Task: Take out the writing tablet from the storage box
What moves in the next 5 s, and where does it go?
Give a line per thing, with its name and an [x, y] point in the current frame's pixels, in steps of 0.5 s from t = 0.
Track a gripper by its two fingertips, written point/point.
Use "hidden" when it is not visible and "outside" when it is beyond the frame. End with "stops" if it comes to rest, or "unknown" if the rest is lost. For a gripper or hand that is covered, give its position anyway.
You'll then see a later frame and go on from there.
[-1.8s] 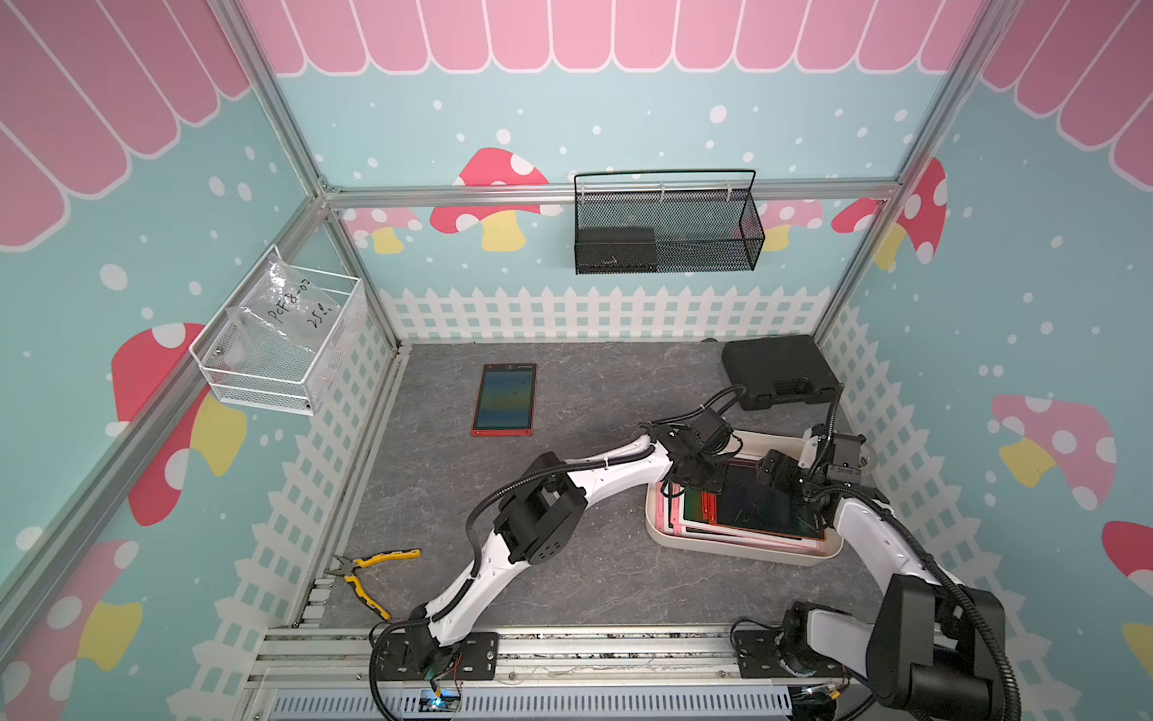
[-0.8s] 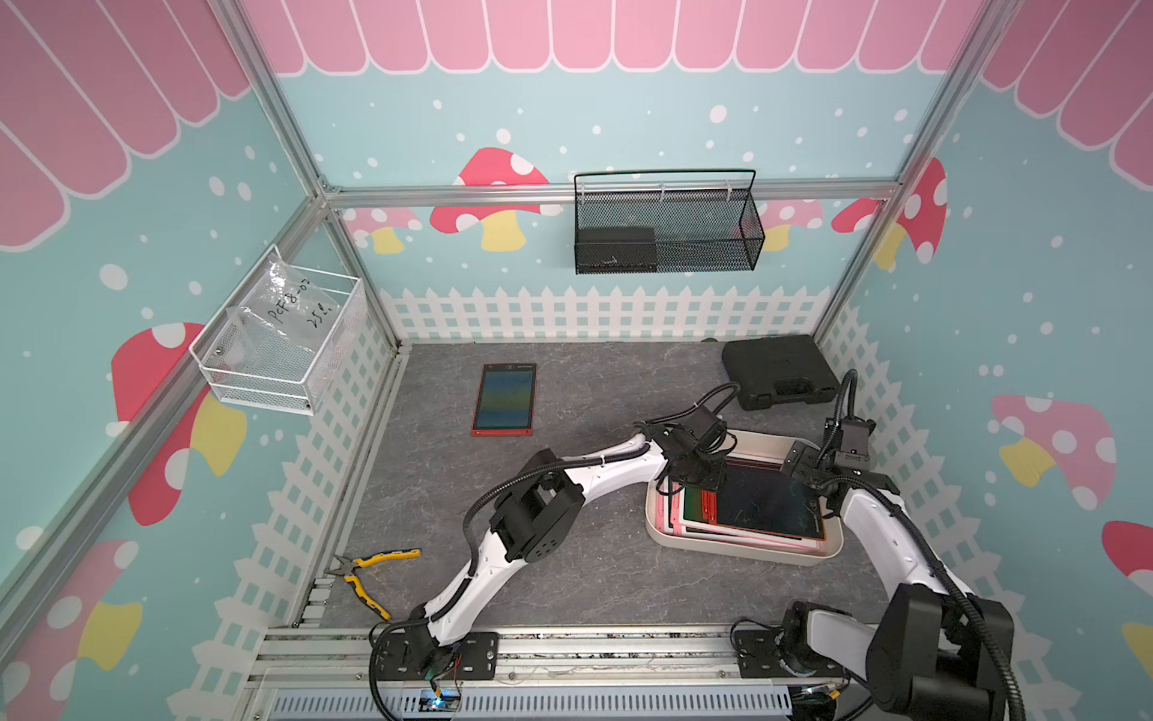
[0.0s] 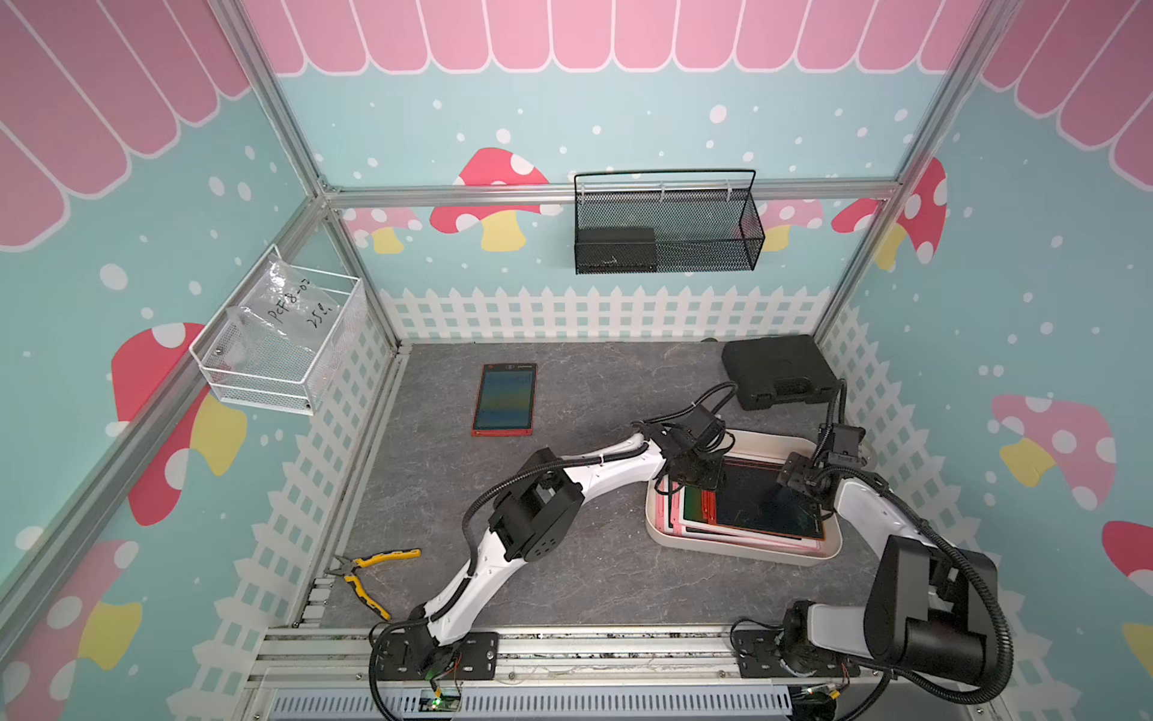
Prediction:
robot's left gripper: [707, 483]/[725, 486] [707, 481]/[724, 484] [707, 481]/[724, 484] [701, 478]/[719, 481] [702, 480]/[719, 482] [698, 483]/[711, 484] [684, 477]/[698, 479] [683, 472]/[697, 475] [686, 473]/[700, 475] [697, 462]/[711, 465] [695, 466]/[709, 469]
robot's right gripper: [766, 463]/[805, 482] [796, 456]/[840, 478] [791, 473]/[832, 494] [785, 468]/[825, 488] [787, 467]/[819, 484] [783, 464]/[815, 481] stops

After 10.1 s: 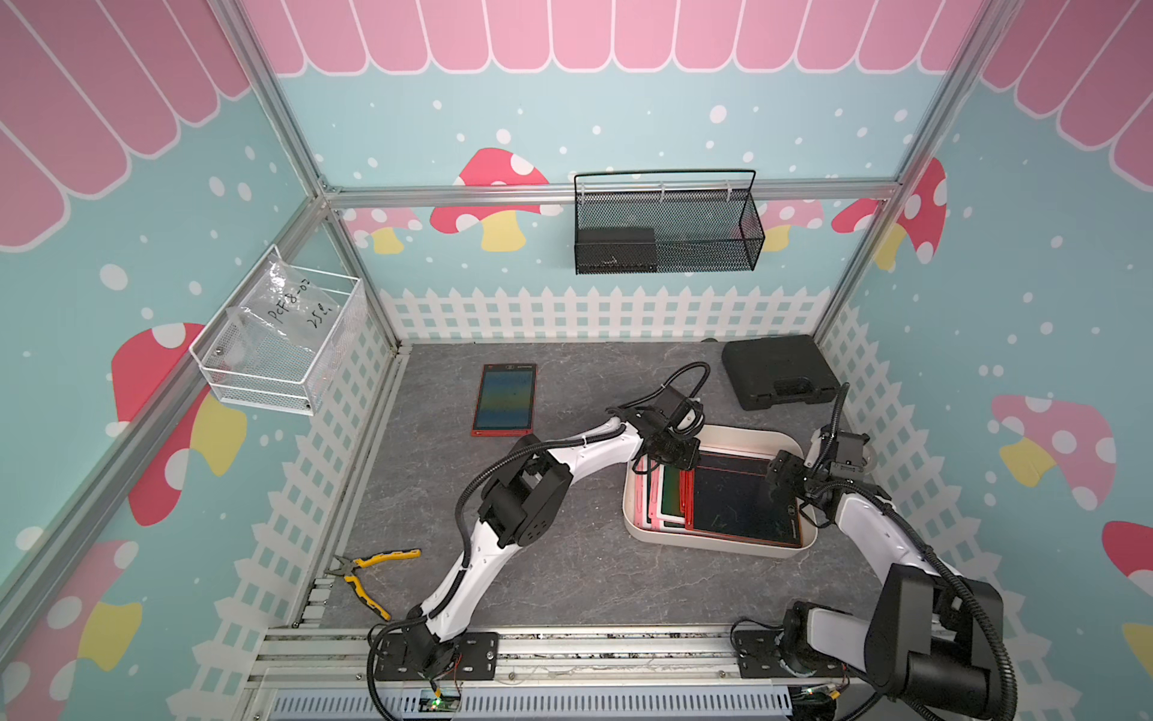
robot's left gripper: [691, 461]/[699, 463] [698, 476]/[707, 479] [697, 494]/[705, 497] stops
robot's right gripper: [771, 466]/[806, 484] [768, 468]/[799, 484] [767, 465]/[797, 481] [783, 439]/[818, 458] [794, 469]/[826, 490] [785, 513]/[814, 539] [788, 522]/[818, 549] [765, 525]/[795, 547] [759, 512]/[788, 532] [787, 453]/[820, 467] [783, 460]/[812, 472]

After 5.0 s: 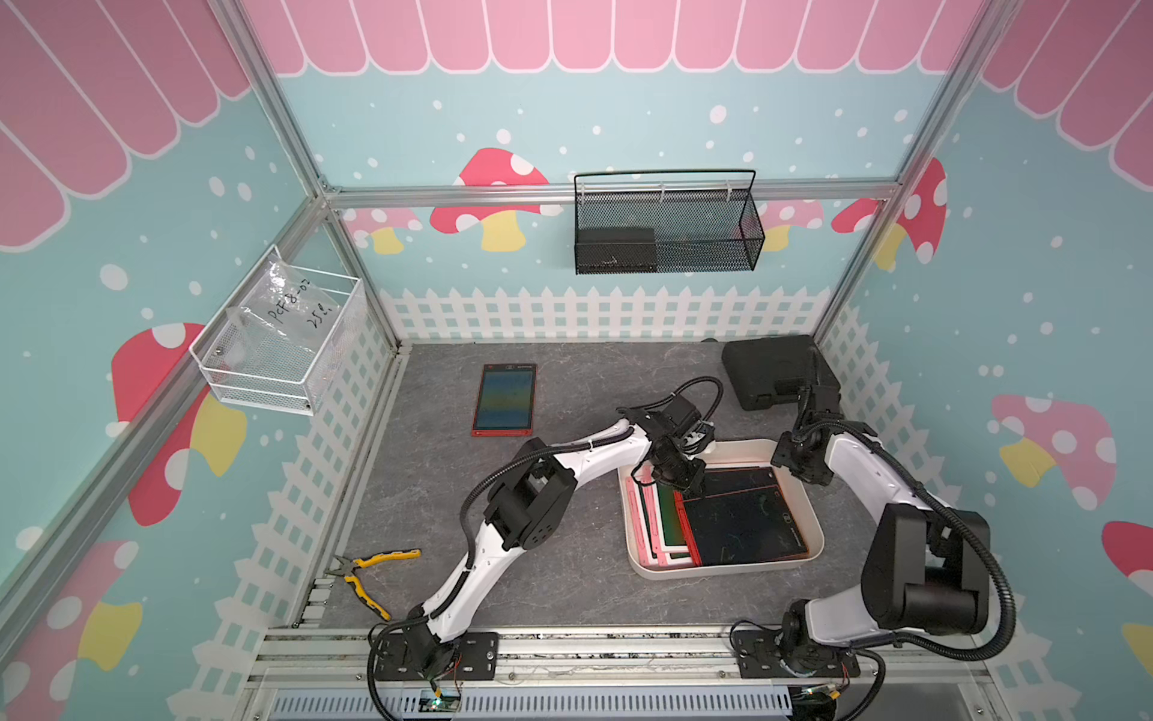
white storage box: [722, 507] [708, 488] [698, 475] [695, 472] [695, 472] [700, 476] [705, 479] [715, 488] [719, 492] stops
red-framed writing tablet: [744, 525] [733, 496] [726, 475] [723, 469] [721, 472] [725, 473] [729, 474] [737, 479] [740, 482] stops
robot's left gripper: [697, 494]/[704, 496] [691, 486]/[697, 488] [679, 468]/[685, 469] [678, 468]/[685, 469] [678, 468]/[685, 469] [678, 468]/[685, 469] [683, 472]/[690, 474] [703, 493]/[713, 495] [695, 470]/[707, 471] [707, 479]/[721, 481] [710, 483]/[719, 483]
robot's right gripper: [783, 460]/[812, 471] [760, 441]/[771, 445] [703, 394]/[718, 395] [757, 363]/[789, 369] [755, 456]/[780, 467] [746, 488]/[767, 500] [761, 479]/[767, 481] [780, 473]/[784, 474] stops

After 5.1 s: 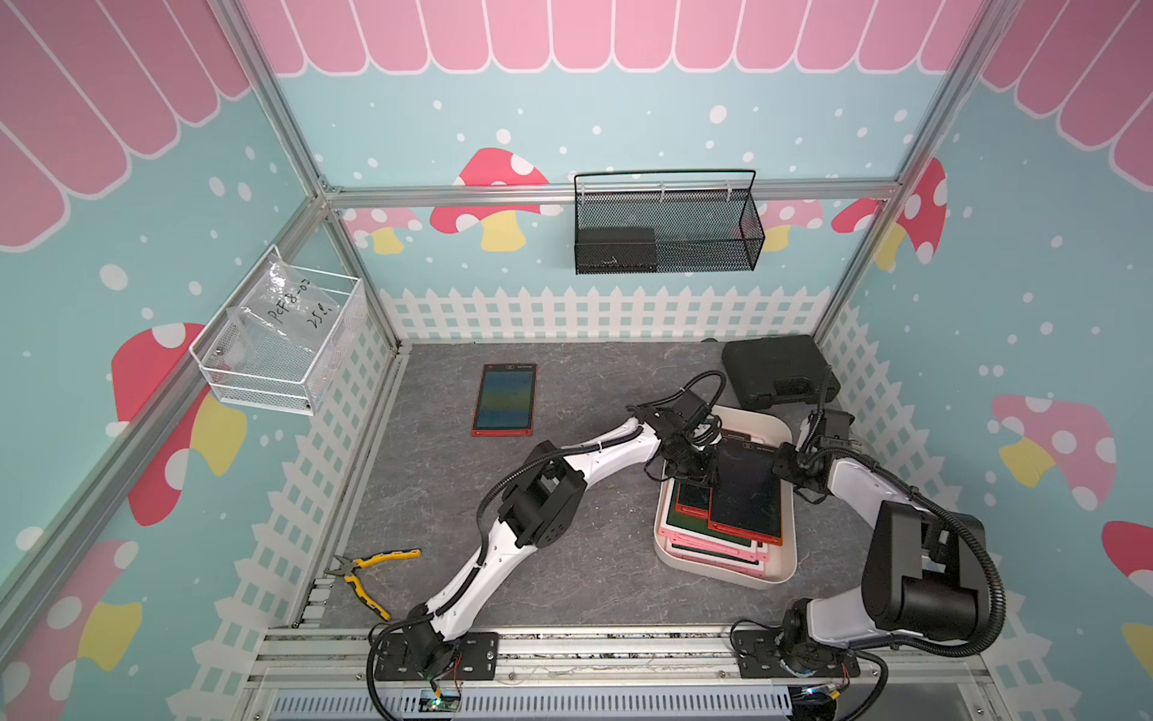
red-framed writing tablet: [746, 488] [747, 490] [748, 490] [748, 486] [736, 471] [694, 431] [643, 417] [615, 414] stops
robot's left gripper: [712, 487]/[720, 488] [715, 491]/[721, 491] [727, 493]/[732, 492] [732, 488]/[734, 487] [730, 475]/[730, 475] [687, 434]/[688, 434] [624, 428]/[625, 428] [592, 415]/[593, 414] [598, 417]/[598, 417] [602, 417]/[602, 416] [590, 431]/[597, 424]
robot's right gripper: [780, 465]/[783, 467] [780, 465]/[784, 466] [777, 463]/[781, 465] [770, 460]/[782, 465] [780, 425]/[803, 436] [772, 399]/[794, 406] [700, 424]/[710, 425] [661, 439]/[670, 437] [647, 440]/[651, 437] stops

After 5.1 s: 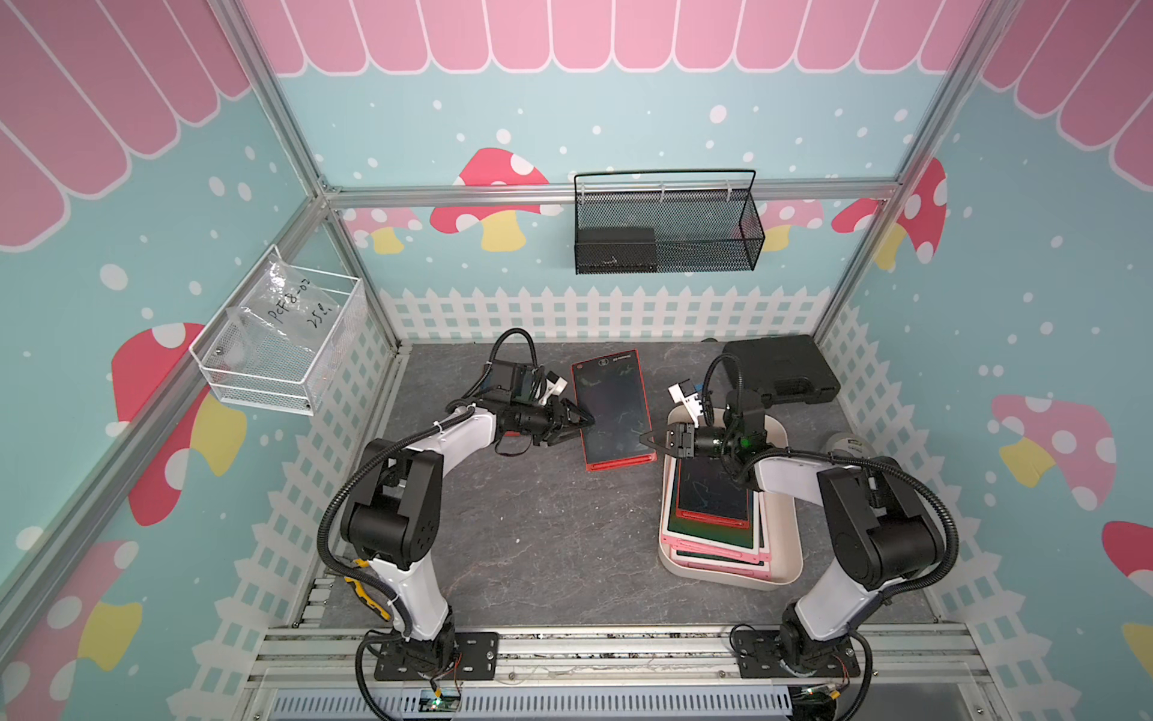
red-framed writing tablet: [612, 409] [600, 389] [581, 385] [568, 391] stops
robot's left gripper: [583, 431]/[592, 422] [524, 411]/[534, 398] [504, 437]/[517, 424] [505, 448]/[518, 435] [507, 447]/[519, 434] [509, 447]/[521, 434] [510, 447]/[522, 435] [510, 448]/[522, 435] [511, 448]/[523, 435] [531, 456]/[544, 444] [634, 448]/[653, 444]
robot's right gripper: [641, 437]/[641, 437] [632, 420]/[633, 421] [600, 401]/[601, 402] [581, 404]/[582, 405] [581, 408]/[582, 409] [583, 413]/[586, 416] [583, 410]/[591, 418] [581, 399]/[597, 410] [579, 404]/[596, 413] [601, 405]/[622, 409] [707, 401]/[736, 408]

